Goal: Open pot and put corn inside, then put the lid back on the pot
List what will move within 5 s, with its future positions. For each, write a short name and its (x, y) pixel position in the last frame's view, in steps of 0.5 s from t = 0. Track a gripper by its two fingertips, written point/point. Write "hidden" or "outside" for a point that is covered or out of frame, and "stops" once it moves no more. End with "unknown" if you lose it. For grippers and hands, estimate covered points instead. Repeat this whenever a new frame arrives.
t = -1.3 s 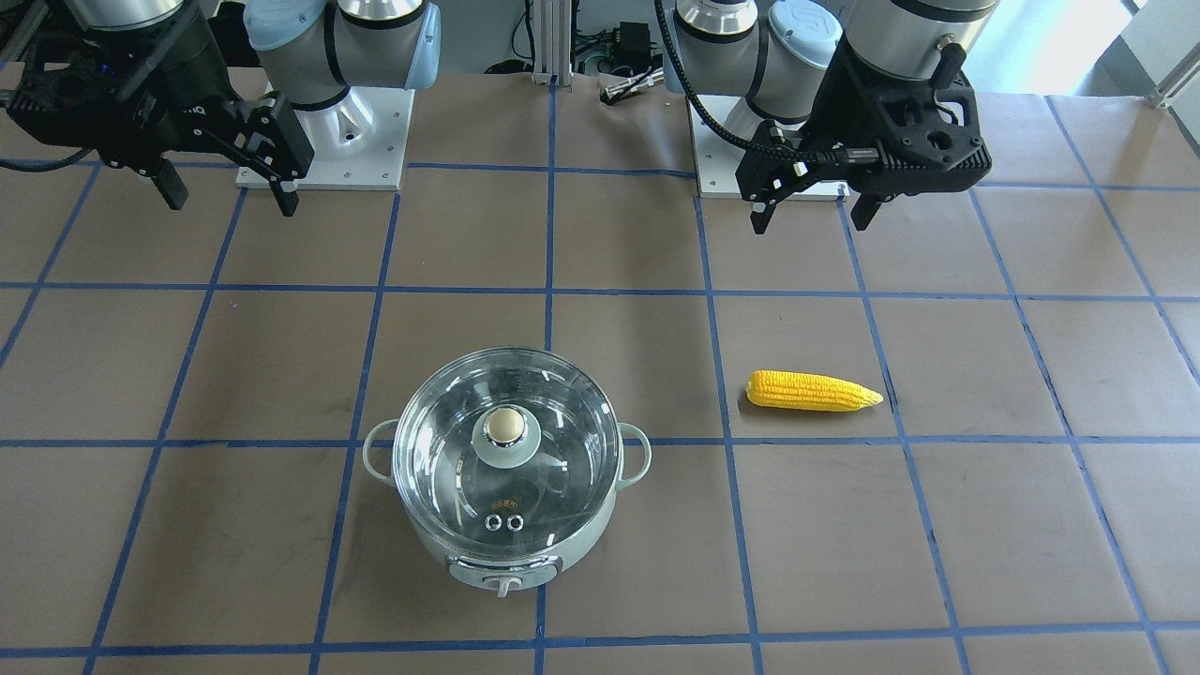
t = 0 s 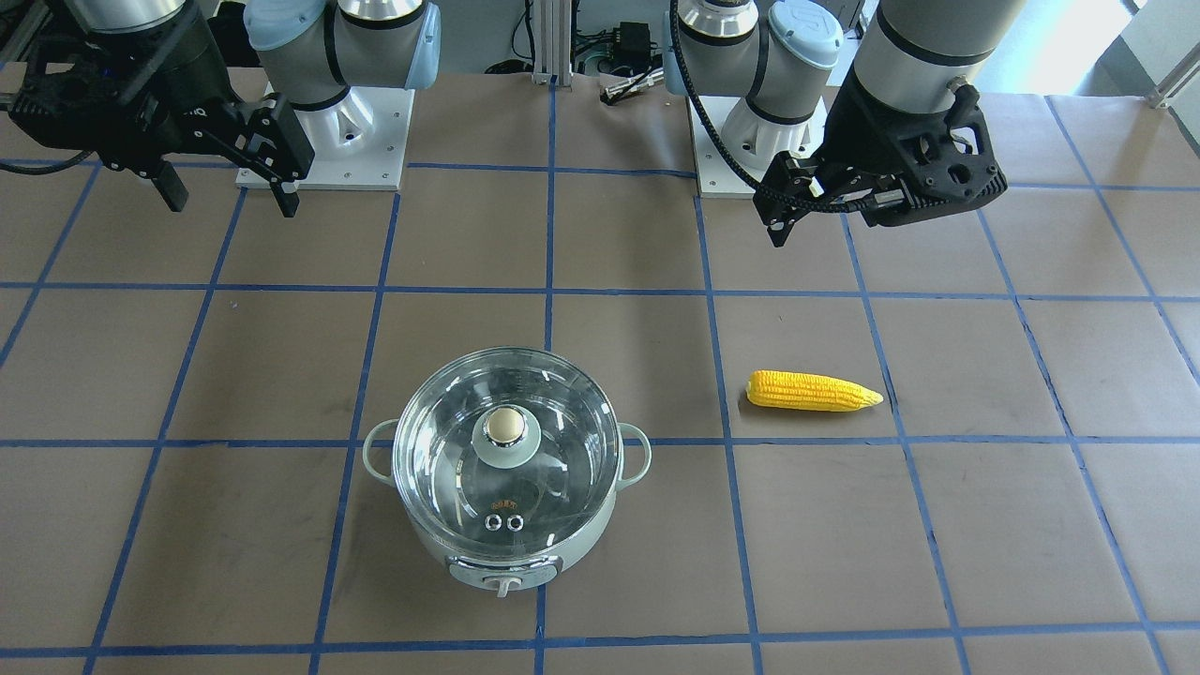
glass pot lid: (506, 446) (506, 446) (506, 446) (506, 446) (506, 446) (506, 446) (506, 446) (506, 446) (506, 446) (499, 443) (469, 424)
robot's left gripper: (862, 221)/(778, 240) (890, 228)/(811, 255) (926, 230)/(881, 288) (927, 253)/(916, 326) (912, 281)/(917, 356) (868, 316)/(885, 385) (819, 347)/(835, 411) (803, 349)/(802, 412) (805, 353)/(797, 415) (800, 363)/(792, 424) (795, 369)/(790, 427)
robot's right gripper: (290, 219)/(187, 212) (288, 221)/(184, 215) (273, 221)/(166, 214) (275, 280)/(166, 272) (408, 395)/(308, 383) (533, 426)/(446, 415) (536, 432)/(457, 421) (535, 449)/(469, 441) (527, 451)/(478, 446) (525, 453)/(481, 448) (507, 424)/(458, 422)

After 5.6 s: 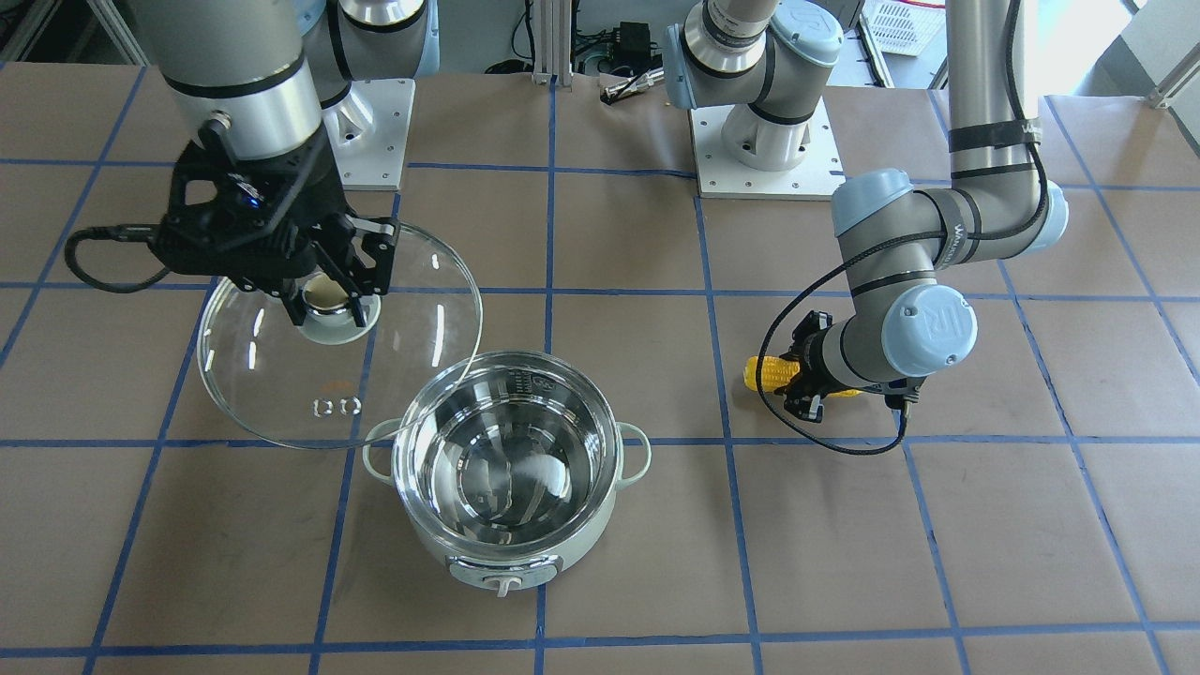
glass pot lid: (339, 334) (311, 301) (283, 268) (269, 253) (267, 252) (265, 251) (263, 251) (262, 252) (260, 254) (258, 256) (297, 292)
yellow corn cob: (810, 379) (787, 372) (764, 365) (705, 376) (617, 402) (529, 428) (508, 445) (499, 458) (503, 464) (506, 470) (507, 473)
robot's left gripper: (785, 363)/(782, 392) (803, 349)/(800, 381) (766, 345)/(765, 373) (665, 367)/(664, 398) (552, 406)/(547, 437) (494, 416)/(488, 446) (481, 445)/(478, 475) (470, 446)/(466, 476) (473, 440)/(466, 489) (481, 418)/(470, 489) (530, 386)/(510, 464)
robot's right gripper: (364, 326)/(309, 324) (284, 264)/(228, 264) (288, 242)/(234, 243) (286, 242)/(232, 243) (283, 241)/(229, 242) (283, 239)/(228, 240) (283, 240)/(228, 240) (282, 240)/(228, 241) (278, 239)/(223, 240) (274, 241)/(218, 241) (290, 279)/(236, 278)

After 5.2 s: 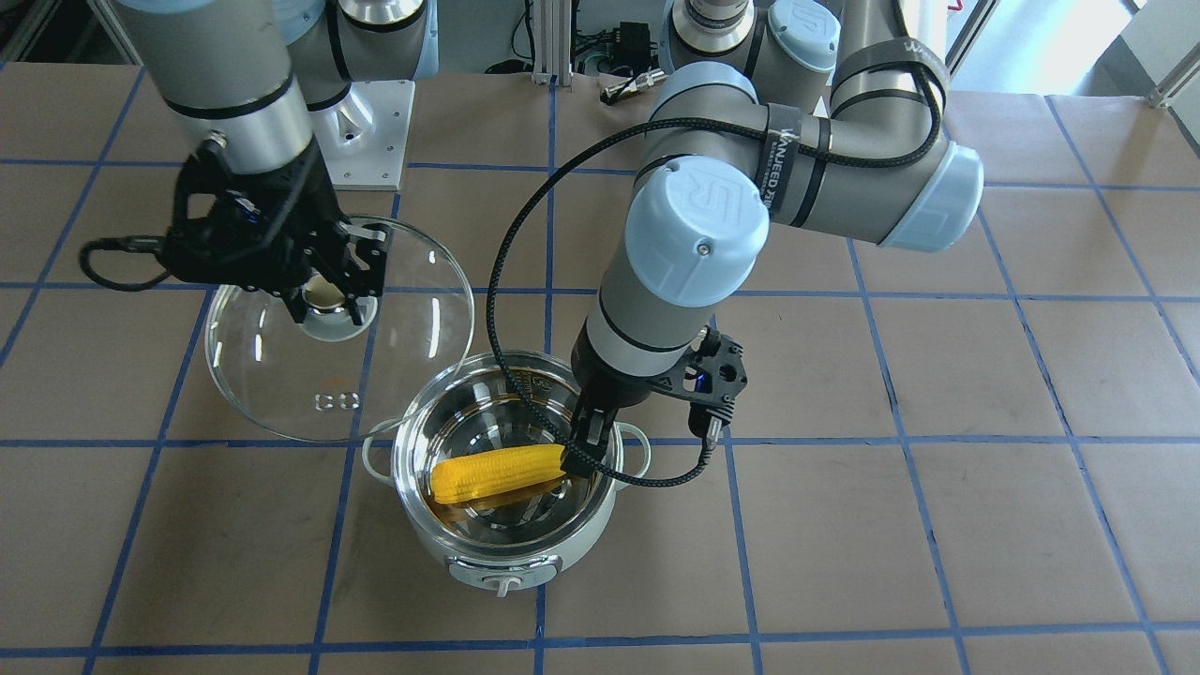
glass pot lid: (339, 328) (402, 374) (465, 420) (508, 451) stops
robot's left gripper: (595, 383)/(573, 461) (737, 332)/(702, 396) (810, 256)/(745, 293) (855, 216)/(780, 247) (856, 225)/(772, 244) (859, 233)/(771, 244) (856, 252)/(766, 253) stops
robot's right gripper: (360, 323)/(309, 320) (510, 404)/(463, 400) (533, 445)/(488, 441) (532, 448)/(488, 442) (531, 448)/(487, 442) stops

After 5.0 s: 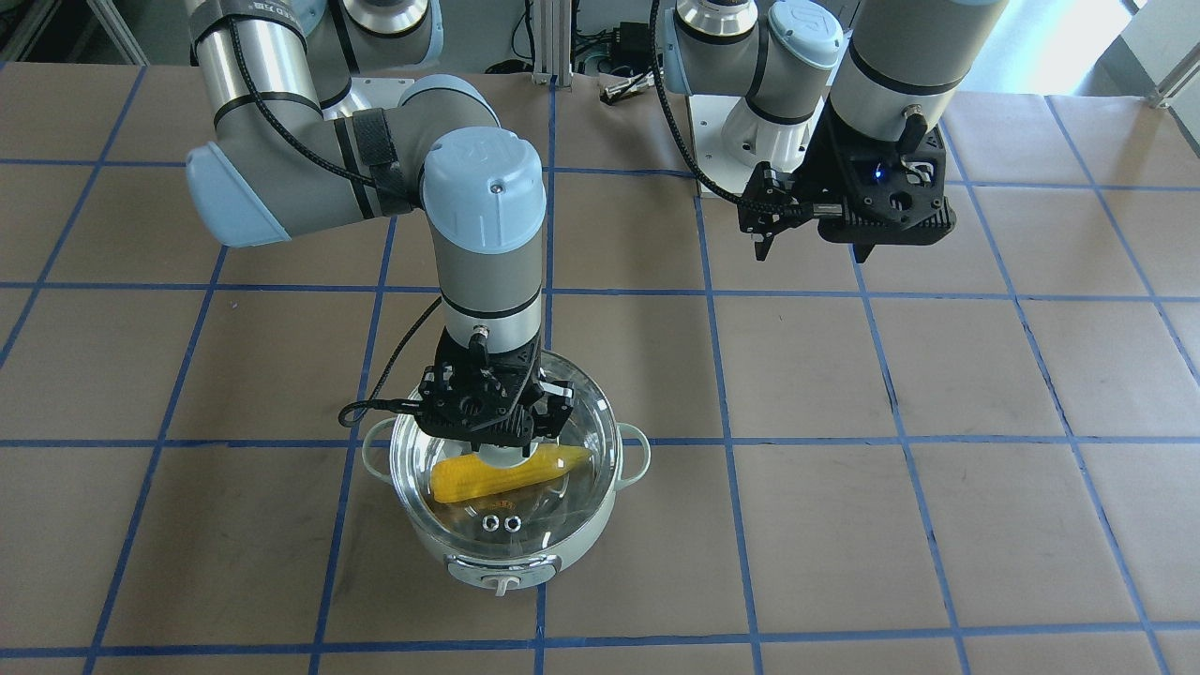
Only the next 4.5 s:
robot's right gripper: (524, 453)/(481, 448) (525, 454)/(481, 449) (531, 455)/(469, 447) (513, 413)/(421, 401) (384, 286)/(280, 272) (378, 217)/(274, 208) stops

